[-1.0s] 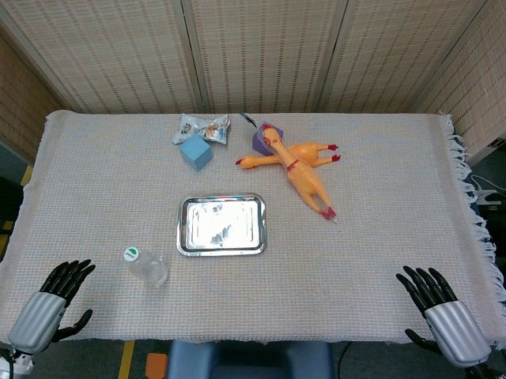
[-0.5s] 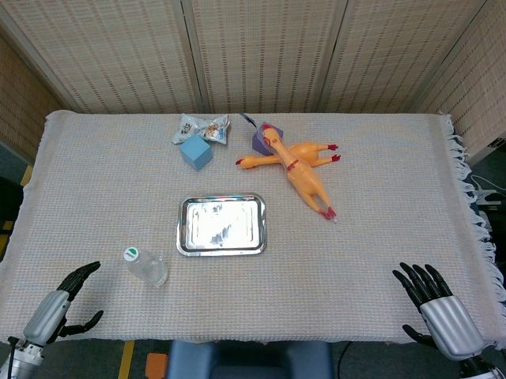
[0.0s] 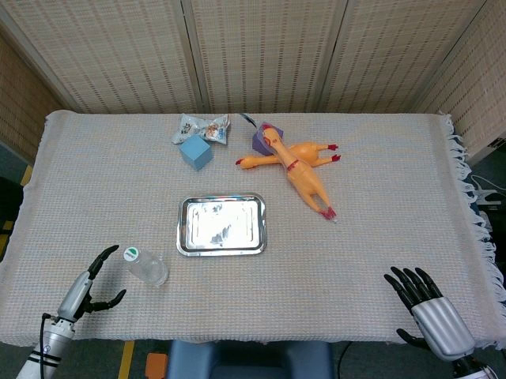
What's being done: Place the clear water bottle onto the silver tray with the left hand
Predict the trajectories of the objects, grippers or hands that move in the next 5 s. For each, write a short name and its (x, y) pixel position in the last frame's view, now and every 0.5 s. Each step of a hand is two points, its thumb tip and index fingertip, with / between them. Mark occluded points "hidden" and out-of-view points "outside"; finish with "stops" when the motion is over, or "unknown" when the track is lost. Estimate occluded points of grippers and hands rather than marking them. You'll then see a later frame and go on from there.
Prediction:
clear water bottle: (146, 267) (146, 267) (147, 267) (150, 268) (139, 261) (142, 241) (147, 245) (156, 257) (130, 250) (132, 250) (147, 238)
left robot hand: (126, 290)/(119, 246) (144, 286)/(138, 242) (155, 279)/(151, 241) (159, 278)/(161, 252) (149, 270)/(147, 246) (154, 253)/(157, 227) (158, 257)/(161, 232) (167, 269)/(171, 245) (141, 260)/(142, 237) (143, 260)/(147, 237) (157, 248)/(160, 226)

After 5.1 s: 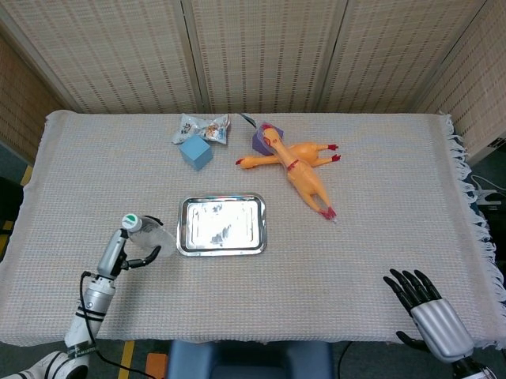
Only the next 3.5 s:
clear water bottle: (150, 236) (204, 235) (214, 223) (217, 223) (217, 225) (218, 226) (216, 229) (214, 228)
left robot hand: (160, 246)/(163, 224) (213, 247)/(208, 221) (222, 235)/(209, 206) (224, 233)/(219, 201) (223, 235)/(222, 197) (222, 237)/(222, 196) (218, 245)/(221, 201) (200, 245)/(206, 202)

